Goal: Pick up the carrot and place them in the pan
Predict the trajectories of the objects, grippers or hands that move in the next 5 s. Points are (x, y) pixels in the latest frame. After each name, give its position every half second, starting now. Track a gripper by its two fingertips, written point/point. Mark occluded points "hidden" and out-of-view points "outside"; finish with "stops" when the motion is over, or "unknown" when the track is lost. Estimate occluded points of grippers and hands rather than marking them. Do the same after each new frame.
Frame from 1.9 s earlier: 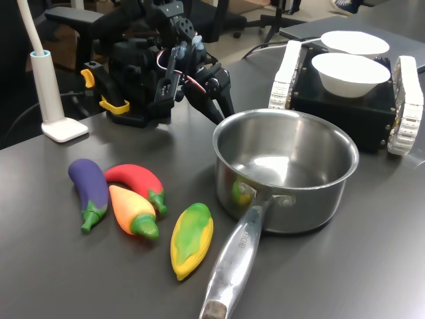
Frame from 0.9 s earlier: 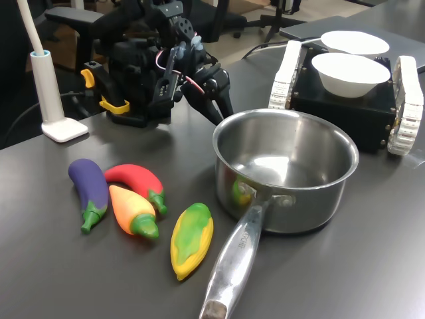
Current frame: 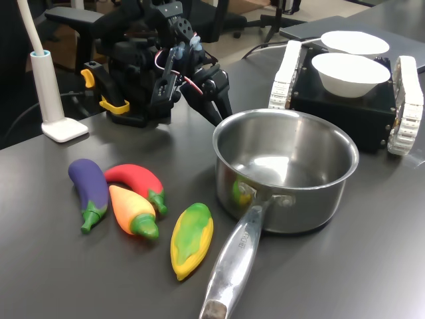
black robot gripper: (226, 132)/(231, 129) (226, 130)/(231, 128) (223, 119)/(227, 117) (218, 102)/(221, 100) (217, 78)/(221, 76) (218, 48)/(221, 46) (216, 28)/(219, 25) (208, 29)/(214, 25) (199, 47)/(210, 38) (189, 64)/(206, 50) (181, 79)/(214, 64)

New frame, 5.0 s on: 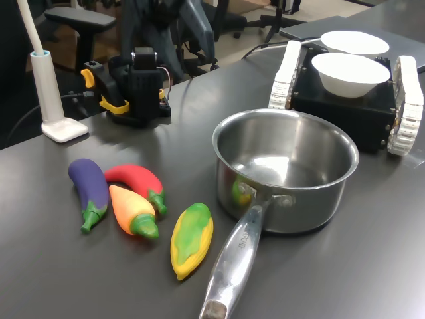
orange toy carrot: (133, 212) (133, 212) (133, 212) (133, 212) (133, 212) (133, 212) (134, 212) (128, 213) (116, 215) (112, 213) (115, 198)
black robot gripper: (181, 79)/(214, 64) (166, 96)/(211, 75) (149, 123)/(203, 108) (126, 144)/(181, 132) (105, 175)/(162, 165) (102, 201)/(158, 191) (105, 218)/(159, 211) (105, 221)/(151, 216) (100, 218)/(132, 215) (103, 215)/(126, 213) (110, 205)/(126, 206)

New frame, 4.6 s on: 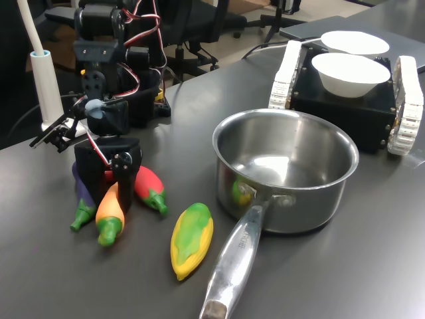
orange toy carrot: (112, 213) (116, 195) (116, 161) (119, 112) (151, 79) (184, 46) (220, 43) (257, 48) (278, 60) (282, 80) (284, 94)
black robot gripper: (104, 215)/(125, 213) (112, 203)/(127, 204) (118, 168)/(127, 173) (124, 120)/(131, 125) (158, 86)/(165, 90) (192, 52)/(198, 55) (228, 50)/(235, 51) (266, 55)/(273, 55) (286, 67)/(293, 67) (290, 87)/(296, 86) (288, 100)/(300, 99)

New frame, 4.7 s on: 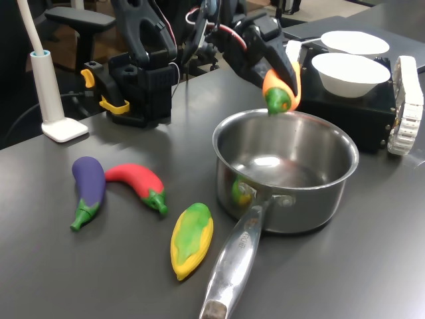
orange toy carrot: (282, 88) (285, 98) (287, 107) (290, 122) (294, 145) (297, 155) stops
black robot gripper: (290, 95)/(296, 95) (287, 103)/(302, 102) (284, 111)/(307, 109) (285, 117)/(316, 106) (294, 119)/(328, 87) (297, 117)/(332, 72) (292, 107)/(313, 83) (291, 79)/(294, 72) (279, 63)/(281, 60) (263, 69)/(265, 65) (243, 81)/(246, 78)

